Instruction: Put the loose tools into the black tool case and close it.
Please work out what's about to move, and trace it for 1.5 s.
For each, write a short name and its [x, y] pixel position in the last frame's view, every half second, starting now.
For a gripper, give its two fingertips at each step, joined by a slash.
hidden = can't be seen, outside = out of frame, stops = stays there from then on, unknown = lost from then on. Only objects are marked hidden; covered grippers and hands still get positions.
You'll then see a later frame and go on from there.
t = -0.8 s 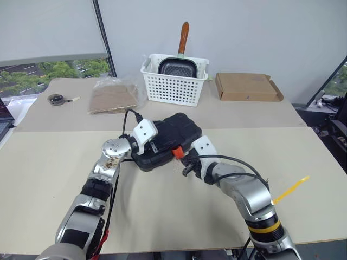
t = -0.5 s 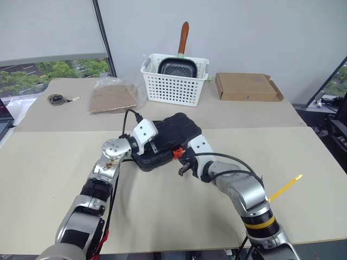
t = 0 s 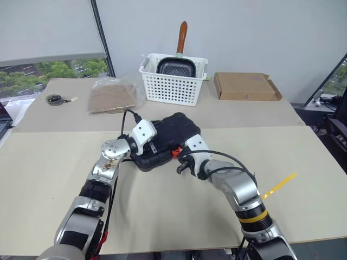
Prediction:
left gripper: [172, 141]/[172, 142] [172, 141]/[172, 142] [172, 141]/[172, 143] [151, 144]/[152, 146]
right gripper: [175, 151]/[176, 149] [176, 152]/[177, 150] [177, 147]/[178, 146] [191, 160]/[192, 158]

